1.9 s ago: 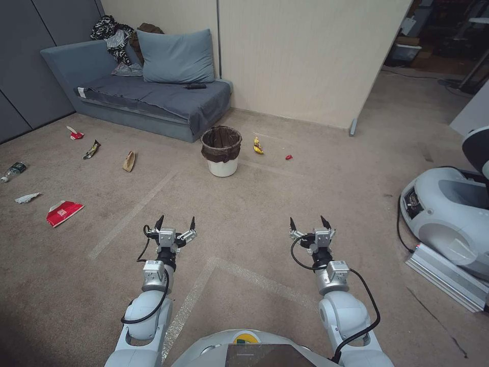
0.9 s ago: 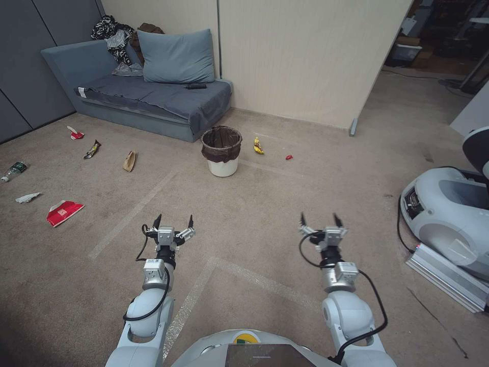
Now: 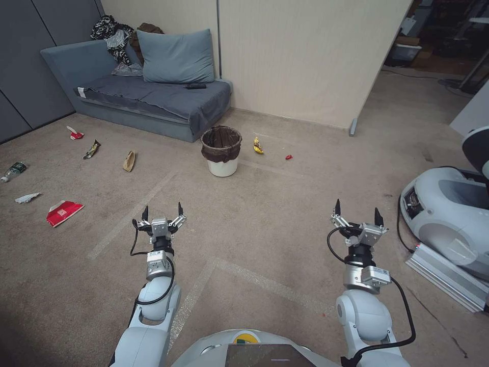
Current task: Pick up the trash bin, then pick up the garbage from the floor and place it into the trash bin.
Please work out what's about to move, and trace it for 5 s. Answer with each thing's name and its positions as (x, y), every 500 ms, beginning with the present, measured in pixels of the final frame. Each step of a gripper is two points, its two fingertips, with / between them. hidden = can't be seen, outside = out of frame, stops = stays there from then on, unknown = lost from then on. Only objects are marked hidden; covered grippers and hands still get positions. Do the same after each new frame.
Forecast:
white trash bin with dark liner: (222, 151) (222, 151) (220, 156) (219, 166) (218, 178) (216, 192) (214, 208) (212, 229) stops
small crumpled red wrapper: (289, 158) (289, 158) (290, 161) (293, 171) (296, 182) (301, 194) (305, 208) (310, 225) stops
robot's left gripper: (148, 206)/(179, 202) (147, 205)/(179, 201) (149, 206)/(181, 201) (149, 205)/(181, 201) (148, 203)/(180, 199) (145, 202)/(178, 198) (145, 201)/(177, 197) (144, 201)/(177, 196) (142, 197)/(175, 193) (150, 179)/(181, 180) (172, 185)/(199, 186)
robot's right gripper: (379, 210)/(342, 200) (373, 207)/(338, 199) (372, 207)/(337, 200) (371, 207)/(335, 199) (371, 207)/(335, 199) (368, 207)/(333, 199) (367, 207)/(332, 200) stops

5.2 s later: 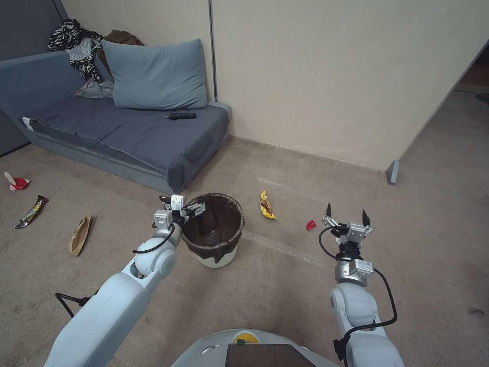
white trash bin with dark liner: (212, 229) (212, 229) (212, 229) (212, 229) (211, 229) (210, 229) (214, 230) (217, 229) (220, 216) (210, 203) (212, 215)
robot's left gripper: (180, 194)/(205, 195) (182, 206)/(207, 206) (176, 210)/(201, 209) (176, 215)/(201, 213) (176, 215)/(201, 213) (179, 215)/(198, 213) (188, 216)/(194, 215) (192, 219)/(193, 219) (194, 205)/(195, 205) (183, 192)/(184, 192) (180, 199)/(181, 199)
robot's right gripper: (363, 210)/(330, 204) (359, 211)/(326, 203) (356, 211)/(324, 204) (350, 213)/(319, 206) (350, 212)/(319, 205) (349, 213)/(318, 206) (350, 212)/(319, 205) (353, 211)/(321, 204) (358, 208)/(326, 200) (367, 205)/(334, 197) (369, 205)/(336, 196)

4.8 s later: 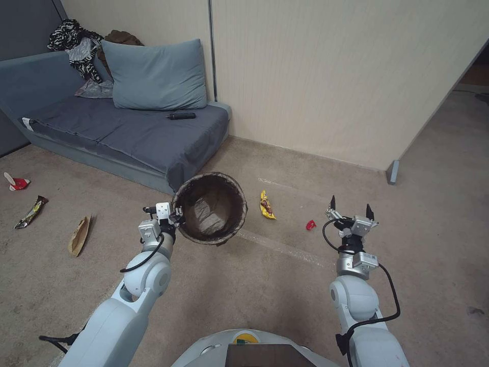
white trash bin with dark liner: (210, 209) (215, 226) (220, 238) (223, 241) (223, 239) (222, 238) (221, 235) (219, 234) (217, 232) stops
robot's left gripper: (182, 195)/(183, 195) (185, 221)/(186, 221) (190, 228)/(191, 228) (193, 231)/(194, 230) (193, 229)/(194, 229) (192, 228)/(193, 228) (191, 227)/(192, 226) (189, 224)/(190, 224) (188, 223)/(189, 223) stops
robot's right gripper: (367, 205)/(334, 196) (371, 205)/(337, 197) (373, 205)/(339, 196) (373, 207)/(338, 198) (374, 207)/(339, 199) (374, 207)/(339, 199) (374, 206)/(339, 198) (373, 205)/(338, 198) (366, 213)/(336, 205) (342, 220)/(317, 214) (330, 225)/(306, 220)

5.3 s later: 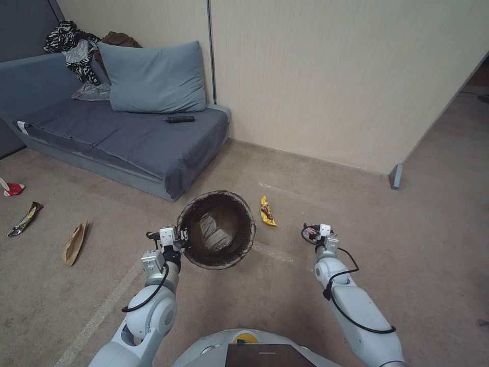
robot's right gripper: (328, 227)/(305, 222) (328, 235)/(306, 229) (327, 238)/(306, 232) (325, 235)/(303, 229) (324, 233)/(302, 228) (323, 233)/(302, 227) (323, 234)/(302, 227) (323, 232)/(303, 225) (322, 232)/(302, 224) (322, 232)/(304, 225) (318, 233)/(310, 230)

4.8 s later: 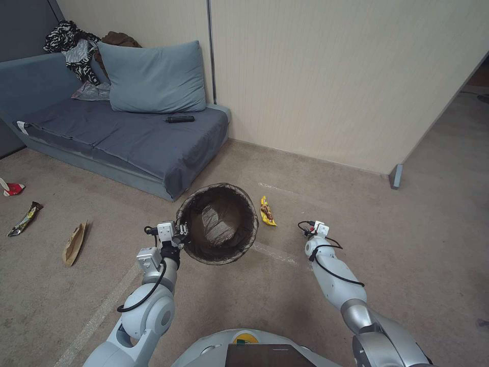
white trash bin with dark liner: (217, 224) (217, 223) (217, 223) (221, 228) (227, 237) (231, 241) (231, 240) (231, 239) (231, 237) stops
small crumpled red wrapper: (313, 232) (313, 232) (314, 230) (325, 204) (333, 159) (303, 144) (263, 169) (243, 199) (225, 227) (225, 233) (226, 241)
robot's left gripper: (186, 214)/(187, 214) (186, 213)/(187, 213) (186, 213)/(187, 213) (188, 215)/(189, 215) (199, 225)/(199, 225) (201, 227)/(202, 227) (202, 227)/(203, 227) (202, 226)/(203, 226) (202, 223)/(203, 223) (202, 224)/(203, 224) (198, 223)/(199, 223)
robot's right gripper: (319, 232)/(307, 227) (316, 235)/(311, 233) (314, 234)/(314, 234) (325, 211)/(325, 211) (344, 149)/(344, 149) (304, 139)/(304, 139) (254, 177)/(253, 177) (228, 217)/(227, 217) (226, 231)/(226, 232) (235, 224)/(222, 237) (261, 193)/(234, 211)

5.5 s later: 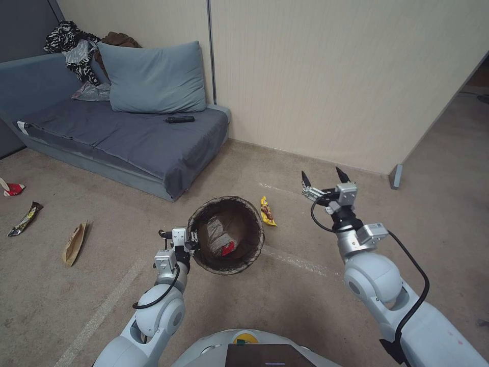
robot's right gripper: (337, 167)/(303, 171) (343, 196)/(311, 196) (338, 200)/(307, 200) stops

